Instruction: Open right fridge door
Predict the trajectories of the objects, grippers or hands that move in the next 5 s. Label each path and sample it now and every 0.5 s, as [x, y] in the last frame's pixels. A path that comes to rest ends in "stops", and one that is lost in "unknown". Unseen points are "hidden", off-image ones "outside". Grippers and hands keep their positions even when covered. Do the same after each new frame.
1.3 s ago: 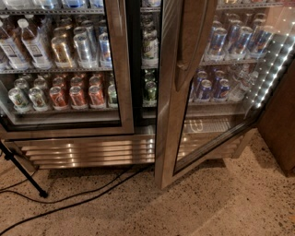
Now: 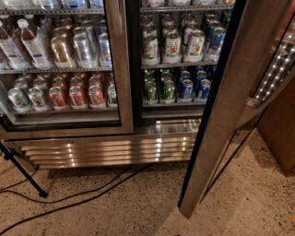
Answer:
steel-framed glass fridge door: [240, 94] [239, 94] [246, 104] [256, 127] [257, 138] [255, 136] [260, 143] [265, 151] [269, 148] [274, 142] [277, 130]

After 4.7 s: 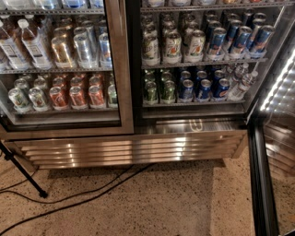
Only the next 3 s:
steel-framed glass fridge door: [276, 141] [277, 125] [275, 108] [276, 105] [276, 101] [276, 98] [276, 94]

